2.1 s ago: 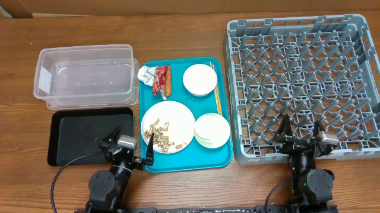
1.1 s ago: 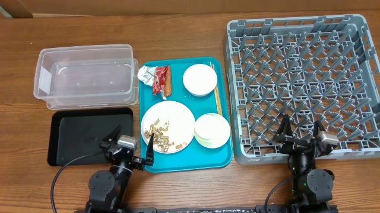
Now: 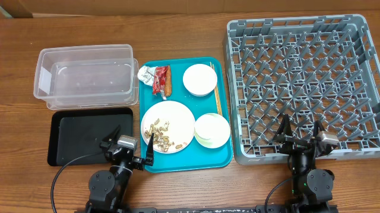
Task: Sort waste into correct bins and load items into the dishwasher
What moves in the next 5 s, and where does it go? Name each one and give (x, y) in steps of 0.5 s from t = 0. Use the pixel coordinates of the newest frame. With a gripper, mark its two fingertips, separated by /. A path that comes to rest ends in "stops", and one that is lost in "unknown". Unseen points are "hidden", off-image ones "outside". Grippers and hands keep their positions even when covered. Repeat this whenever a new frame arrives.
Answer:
white cup: (210, 127) (210, 127) (210, 127) (210, 127) (210, 127) (210, 127) (210, 127) (207, 124) (201, 109) (201, 92) (205, 93)
robot's left gripper: (121, 126)/(152, 134) (121, 126)/(152, 134) (127, 118)/(157, 130) (137, 100)/(166, 116) (191, 114)/(210, 111) (175, 123)/(205, 125) (187, 116)/(201, 117) (194, 121)/(195, 121) (190, 107)/(190, 107) (186, 90)/(186, 90) (194, 91)/(194, 91)
robot's right gripper: (286, 115)/(316, 121) (275, 117)/(305, 117) (259, 126)/(284, 115) (264, 117)/(292, 114) (252, 114)/(279, 117) (262, 109)/(289, 116) (263, 112)/(290, 121) (263, 113)/(290, 123) (263, 113)/(289, 122) (240, 108)/(251, 101) (211, 114)/(219, 98)

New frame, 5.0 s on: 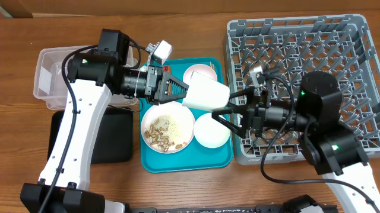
white cup: (205, 93) (203, 91) (204, 93) (256, 97) (275, 112) stops
robot's left gripper: (194, 91)/(194, 91) (193, 92)/(194, 91) (189, 94)/(192, 88) (164, 93)/(169, 85) (136, 108)/(153, 107) (123, 113)/(145, 111) (124, 106)/(146, 104) (139, 107)/(156, 104) (78, 155)/(119, 142) (71, 162)/(112, 148) (71, 162)/(112, 148)
robot's right gripper: (212, 114)/(220, 99) (209, 108)/(213, 95) (212, 109)/(218, 99) (259, 115)/(273, 115) (271, 120)/(288, 126) (264, 112)/(287, 121) (252, 91)/(272, 96) (237, 115)/(256, 115) (215, 142)/(233, 139) (206, 140)/(221, 145) (209, 145)/(219, 150)

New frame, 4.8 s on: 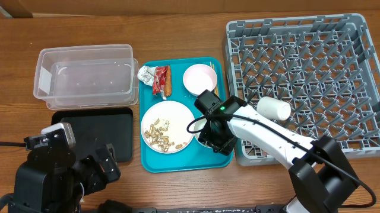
white cup: (274, 109) (278, 112) (280, 114) stops
white bowl: (212, 131) (205, 134) (201, 131) (208, 112) (223, 93) (248, 76) (273, 60) (285, 64) (283, 70) (269, 81) hidden
white plate with peanut shells: (168, 127) (162, 126) (159, 125) stops
robot's right gripper: (207, 144)/(221, 151) (215, 146)/(219, 148) (218, 142)/(218, 142) (223, 118)/(223, 118) (252, 97)/(252, 97) (279, 88)/(279, 88) (295, 72)/(295, 72) (301, 72)/(301, 72) (296, 75)/(296, 75) (269, 88)/(286, 82) (216, 74)/(234, 74)

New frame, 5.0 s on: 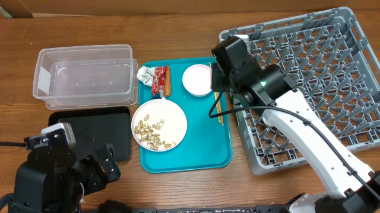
pale pink bowl: (199, 80) (199, 80) (199, 80) (200, 82) (252, 49) (306, 42) (327, 61) (313, 67) (292, 73) (289, 72) (288, 72)
robot's right gripper: (216, 74)/(234, 74) (195, 86)/(208, 92) (201, 93)/(210, 99) (210, 99)/(210, 99) (269, 51)/(269, 51) (336, 45)/(336, 45) (337, 67)/(337, 67) (318, 71)/(321, 71) (290, 75)/(304, 72) (242, 71)/(261, 71) (204, 104)/(216, 102)

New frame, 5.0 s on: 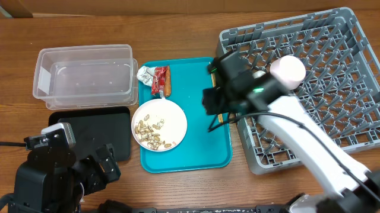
wooden chopstick: (215, 92) (214, 93) (211, 95) (203, 87) (216, 70) (240, 68) (246, 78) (246, 85) stops
robot's right gripper: (204, 104)/(216, 101) (211, 96)/(220, 95) (210, 104)/(216, 103) (207, 108)/(207, 108) (213, 78)/(213, 78) (251, 81)/(252, 81) (248, 96)/(255, 94) (211, 96)/(221, 92) (208, 104)/(218, 103) (214, 101)/(223, 100) (212, 107)/(220, 106)

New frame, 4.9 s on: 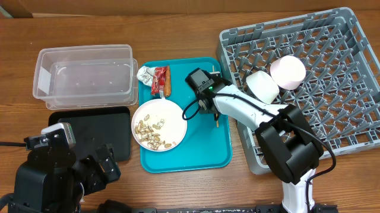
wooden chopstick: (216, 96) (204, 98) (198, 99) (197, 100) (197, 100) (207, 73) (245, 71) (243, 75) (242, 79) (241, 83) (240, 83)
robot's right gripper: (212, 105)/(220, 104) (204, 110)/(204, 110) (193, 89)/(200, 88) (196, 108)/(204, 106) (200, 109)/(200, 109) (214, 83)/(214, 83) (248, 83)/(248, 83) (249, 92)/(258, 90) (247, 123)/(256, 123) (238, 129)/(245, 130) (235, 127)/(240, 129)

